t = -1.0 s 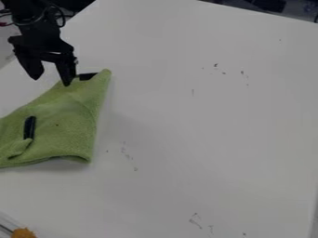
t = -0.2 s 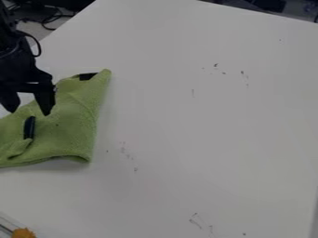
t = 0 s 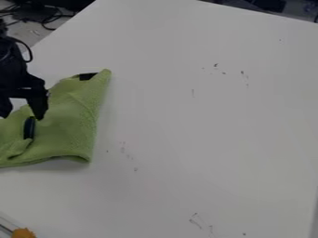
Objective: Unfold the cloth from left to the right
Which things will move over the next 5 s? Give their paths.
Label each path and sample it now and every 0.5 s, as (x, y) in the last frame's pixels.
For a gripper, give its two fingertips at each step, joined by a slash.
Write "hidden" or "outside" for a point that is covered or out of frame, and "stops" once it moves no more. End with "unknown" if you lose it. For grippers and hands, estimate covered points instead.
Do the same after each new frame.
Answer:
green cloth: (58, 124) (58, 124) (57, 124) (57, 123) (61, 123) (66, 123) (70, 123) (74, 123) (79, 122) (86, 121) (91, 120)
black robot gripper: (4, 118)/(40, 120) (11, 125)/(39, 126) (18, 124)/(33, 125) (21, 116)/(28, 116) (49, 110)/(54, 109) (83, 105)/(89, 104) (115, 102)/(121, 102) (140, 113)/(146, 113) (157, 121)/(163, 120) (173, 120)/(179, 119) (182, 118)/(189, 118)

